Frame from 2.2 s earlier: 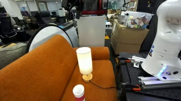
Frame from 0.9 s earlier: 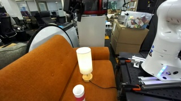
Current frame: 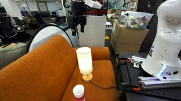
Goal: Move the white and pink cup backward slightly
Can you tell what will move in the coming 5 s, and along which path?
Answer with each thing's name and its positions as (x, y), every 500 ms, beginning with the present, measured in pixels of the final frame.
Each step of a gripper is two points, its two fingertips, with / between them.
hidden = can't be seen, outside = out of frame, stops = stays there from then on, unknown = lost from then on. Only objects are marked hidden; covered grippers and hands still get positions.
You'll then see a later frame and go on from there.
gripper: (81, 32)/(74, 35) (80, 45)/(74, 51) (79, 56)/(73, 63) (79, 58)/(73, 65) (80, 71)/(75, 79) (79, 74)/(74, 82) (79, 75)/(74, 83) (79, 80)/(75, 89) (79, 80)/(75, 90) (80, 82)/(77, 92) (81, 87)/(78, 98)

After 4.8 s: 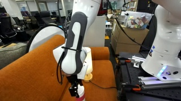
white and pink cup: (80, 95) (80, 95) (80, 95) (80, 95) (80, 95) (80, 93) (80, 89) (83, 87) (86, 88) (87, 90) (89, 91)
gripper: (81, 86)/(78, 96) (81, 88)/(78, 99) (81, 88)/(78, 98) (81, 92)/(79, 99) (79, 96)/(79, 97) (79, 93)/(78, 94) (79, 87)/(79, 88) (83, 88)/(83, 89) (86, 88)/(86, 89) (87, 90)/(87, 91) (89, 92)/(90, 93)

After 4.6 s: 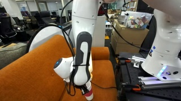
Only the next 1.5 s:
white and pink cup: (88, 90) (89, 91) (90, 92) (91, 92)
gripper: (87, 91)/(88, 92) (90, 92)/(90, 93) (89, 90)/(91, 94) (87, 86)/(91, 95)

